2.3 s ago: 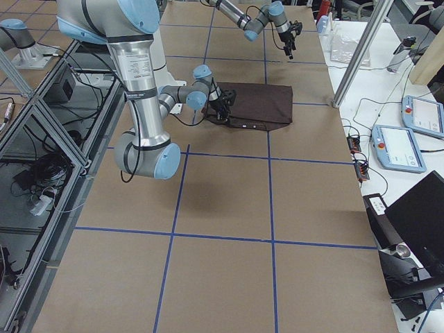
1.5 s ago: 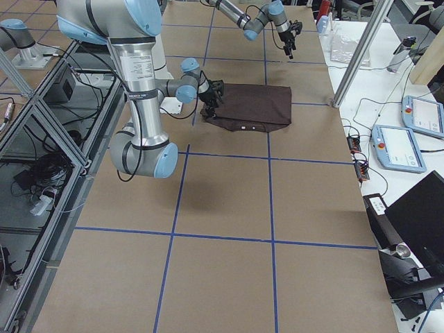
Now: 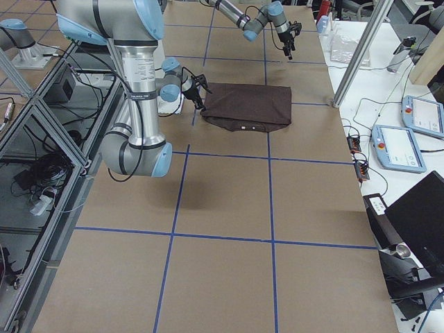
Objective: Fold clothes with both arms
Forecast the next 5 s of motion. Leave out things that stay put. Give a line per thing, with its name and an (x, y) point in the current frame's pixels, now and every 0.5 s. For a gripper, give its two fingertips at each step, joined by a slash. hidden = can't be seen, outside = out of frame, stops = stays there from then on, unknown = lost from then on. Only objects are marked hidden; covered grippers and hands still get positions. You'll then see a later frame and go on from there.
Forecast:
robot's left gripper: (294, 52)/(291, 60) (293, 52)/(291, 61) (293, 53)/(290, 61) (283, 60)/(281, 67) (247, 68)/(247, 70) (218, 79)/(220, 81) (208, 85)/(209, 87) (206, 86)/(207, 88) stops
robot's right gripper: (205, 112)/(205, 112) (201, 121)/(201, 121) (199, 117)/(199, 121) (202, 93)/(201, 107) (210, 87)/(207, 103) (218, 90)/(214, 105) (220, 91)/(215, 107) (220, 92)/(215, 108) (220, 93)/(215, 109) (221, 102)/(215, 115) (220, 109)/(212, 119)

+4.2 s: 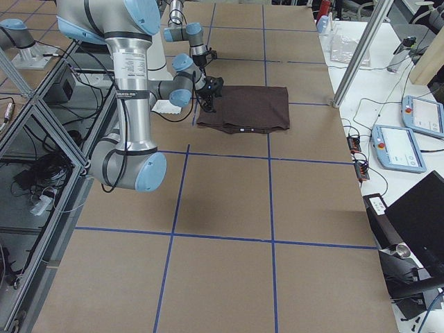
dark brown shirt: (244, 109) (244, 109) (244, 109) (244, 109) (244, 109) (244, 109) (244, 109) (242, 105) (239, 102) (237, 99) (236, 99)
robot's left gripper: (206, 88)/(206, 88) (205, 87)/(205, 87) (205, 87)/(205, 87) (205, 87)/(205, 87) (205, 87)/(205, 87) (205, 87)/(205, 87) (205, 87)/(205, 87) (205, 87)/(205, 87) (201, 75)/(201, 75) (194, 53)/(194, 54) (201, 56)/(201, 56)
robot's right gripper: (220, 97)/(215, 112) (221, 106)/(214, 117) (217, 110)/(210, 120) (212, 112)/(205, 122) (211, 113)/(204, 123) (211, 115)/(205, 123) (211, 117)/(206, 122) (210, 117)/(210, 117) (211, 107)/(211, 108) (201, 88)/(201, 88) (206, 89)/(205, 89)

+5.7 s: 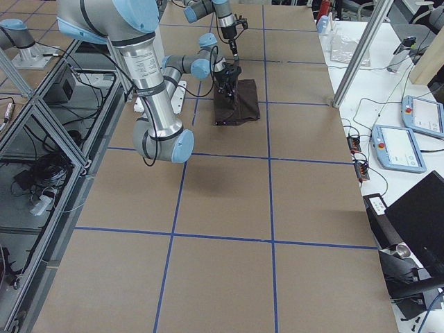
robot's left gripper: (237, 61)/(237, 61) (250, 71)/(250, 71) (252, 74)/(252, 75) (253, 69)/(253, 75) (253, 67)/(252, 74) (253, 67)/(252, 74) (252, 67)/(252, 74) (251, 70)/(250, 77) (251, 76)/(250, 84) (252, 78)/(251, 86) (266, 71)/(266, 80)
robot's right gripper: (233, 98)/(233, 98) (246, 102)/(246, 102) (249, 104)/(248, 105) (249, 94)/(244, 103) (239, 92)/(236, 103) (245, 99)/(244, 108) (272, 105)/(270, 114) (287, 100)/(284, 111) (284, 100)/(281, 112) stops

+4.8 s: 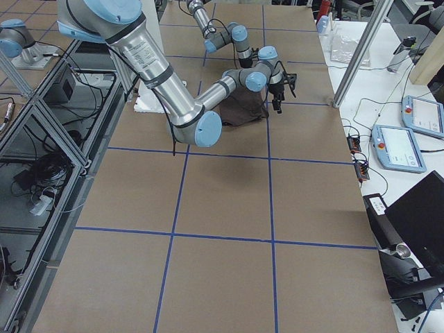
robot's left gripper: (259, 74)/(259, 83) (272, 68)/(272, 77) (273, 62)/(272, 70) (269, 43)/(265, 51) (270, 11)/(263, 18) outside/(257, 2) outside outside/(234, 0) stops
robot's right gripper: (282, 101)/(280, 113) (282, 102)/(279, 114) (279, 104)/(278, 116) (271, 115)/(273, 128) (263, 151)/(269, 168) (232, 199)/(235, 221) (212, 218)/(211, 242) stops

